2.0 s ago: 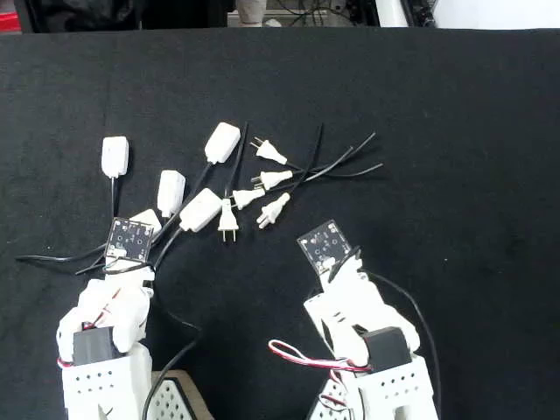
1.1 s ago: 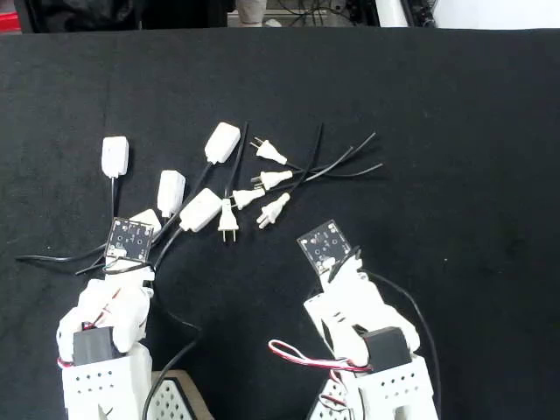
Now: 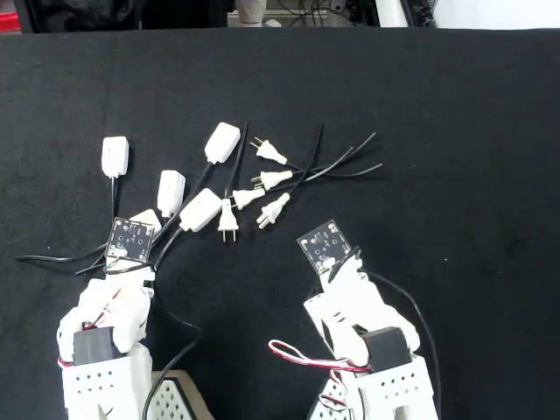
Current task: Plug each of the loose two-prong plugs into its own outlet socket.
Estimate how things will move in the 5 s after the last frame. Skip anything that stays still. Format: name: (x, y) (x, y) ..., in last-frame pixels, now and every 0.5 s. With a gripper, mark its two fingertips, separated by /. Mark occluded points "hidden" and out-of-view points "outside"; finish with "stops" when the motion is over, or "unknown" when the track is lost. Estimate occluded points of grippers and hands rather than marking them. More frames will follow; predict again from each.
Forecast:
right gripper: (322, 282)/(329, 278) (322, 276)/(330, 273) (331, 243)/(340, 241) (342, 224)/(351, 224) (348, 224)/(357, 224) (348, 227)/(358, 227) (348, 228)/(358, 228) (344, 228)/(354, 227) (324, 219)/(334, 218) (304, 211)/(314, 208) (298, 209)/(308, 207)

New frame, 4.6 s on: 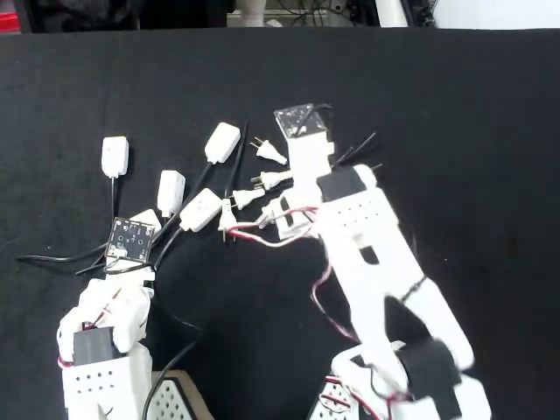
left gripper: (133, 271)/(140, 273) (133, 271)/(140, 273) (133, 271)/(140, 273) (133, 271)/(140, 273) (133, 271)/(140, 273) (133, 271)/(140, 273) (133, 271)/(140, 273) (133, 271)/(140, 273) (133, 271)/(141, 274) (124, 257)/(139, 261) (136, 223)/(164, 234)
right gripper: (300, 209)/(310, 207) (298, 209)/(307, 207) (295, 208)/(305, 207) (293, 209)/(303, 207) (293, 210)/(303, 208) (293, 210)/(303, 208) (304, 209)/(314, 206) (324, 207)/(334, 204) (345, 203)/(356, 200) (353, 199)/(365, 197) (353, 199)/(365, 197)

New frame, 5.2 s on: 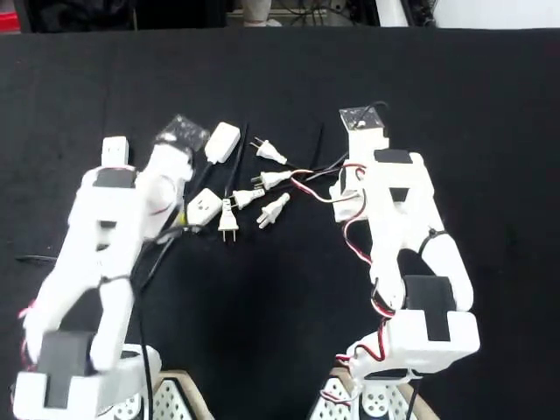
white outlet socket with black cord: hidden (171, 193) (169, 195) (158, 199) (184, 248) (197, 289) (199, 296) stops
white outlet socket with black cord: hidden (140, 228) (138, 228) (125, 230) (122, 231) (122, 231) (122, 231) (122, 231) hidden (122, 231) (122, 231)
left gripper: (148, 207)/(181, 221) (148, 193)/(183, 202) (154, 189)/(182, 196) (147, 192)/(171, 202) (177, 237)/(196, 254) (190, 277)/(208, 298) (188, 271)/(210, 291) (183, 252)/(210, 270) (163, 251)/(189, 266) (135, 262)/(159, 278) (122, 269)/(146, 281)
right gripper: (353, 199)/(365, 197) (353, 197)/(365, 196) (353, 196)/(365, 194) (353, 196)/(365, 194) (353, 196)/(365, 194) (353, 196)/(365, 194) (353, 196)/(365, 194) (353, 196)/(365, 194) (346, 197)/(360, 194) (299, 207)/(316, 201) (280, 193)/(301, 192)

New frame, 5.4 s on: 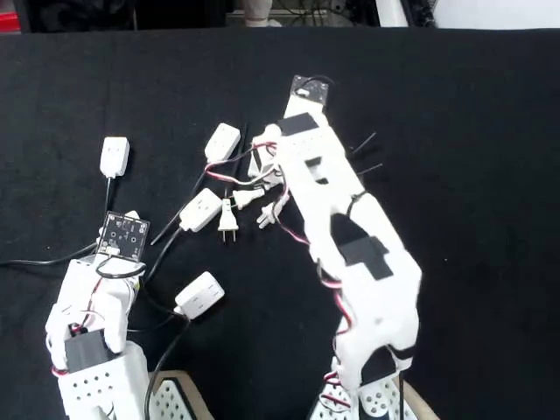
white two-prong plug with black cord: (274, 210) (272, 213) (272, 219) (296, 228) (347, 237) (359, 251) (360, 261) (362, 260) (367, 259) (380, 252) (394, 245)
left gripper: (115, 272)/(140, 281) (115, 272)/(140, 281) (115, 272)/(140, 281) (113, 269)/(140, 280) (108, 263)/(140, 276) (149, 276)/(179, 296) (183, 286)/(209, 311) (189, 285)/(210, 308) (200, 281)/(216, 302) (227, 262)/(243, 283) (255, 243)/(271, 265)
right gripper: (273, 176)/(296, 181) (275, 189)/(294, 195) (274, 196)/(288, 200) (295, 205)/(304, 206) (342, 216)/(352, 214) (354, 229)/(364, 229) (357, 238)/(367, 238) (359, 237)/(369, 237) (364, 235)/(374, 236) (378, 228)/(387, 230) (391, 222)/(401, 224)

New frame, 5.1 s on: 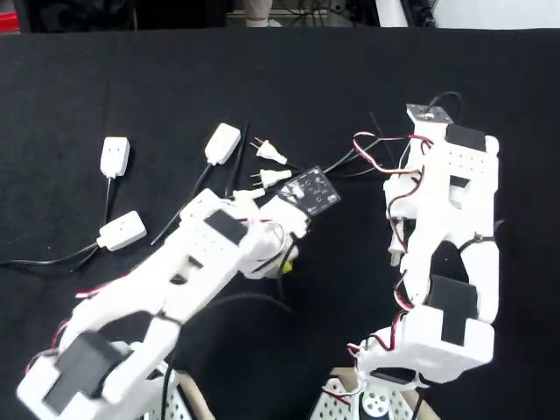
white two-prong plug with black cord: (396, 243) (394, 237) (361, 214) (314, 188) hidden (240, 300) (249, 373) (255, 384) (255, 384) (257, 383) (259, 380)
left gripper: (261, 239)/(277, 261) (236, 223)/(262, 251) (195, 219)/(229, 245) (163, 225)/(203, 243) (175, 218)/(219, 232) (189, 210)/(236, 223) (147, 212)/(196, 219) (120, 237)/(160, 244) (111, 276)/(144, 288) (107, 276)/(140, 286) (107, 276)/(138, 284)
right gripper: (394, 220)/(403, 222) (391, 214)/(401, 215) (357, 195)/(367, 194) (278, 173)/(289, 170) (231, 184)/(243, 179) (224, 221)/(236, 214) (239, 233)/(254, 224) (258, 279)/(280, 265) (238, 354)/(254, 333) (247, 381)/(263, 363) (252, 384)/(265, 370)

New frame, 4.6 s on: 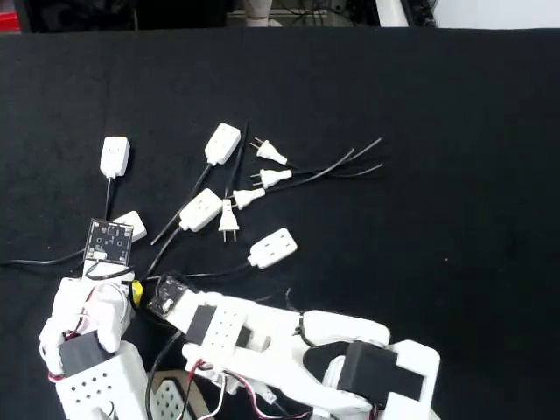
white two-prong plug with black cord: (257, 383) (260, 380) (277, 344) (304, 286) (326, 254) (339, 235) hidden hidden hidden hidden (320, 137)
left gripper: (107, 276)/(139, 285) (107, 276)/(138, 283) (107, 276)/(138, 283) (107, 276)/(138, 283) (108, 276)/(139, 283) (109, 276)/(140, 283) (109, 276)/(140, 283) (109, 276)/(140, 283) (109, 276)/(140, 283) (109, 276)/(140, 283) (140, 241)/(172, 250)
right gripper: (249, 387)/(265, 369) (253, 383)/(265, 370) (268, 346)/(282, 334) (295, 284)/(311, 276) (317, 255)/(332, 245) (330, 241)/(344, 231) (329, 241)/(343, 231) (321, 241)/(335, 231) (320, 234)/(334, 225) (326, 220)/(340, 211) (317, 165)/(336, 157)

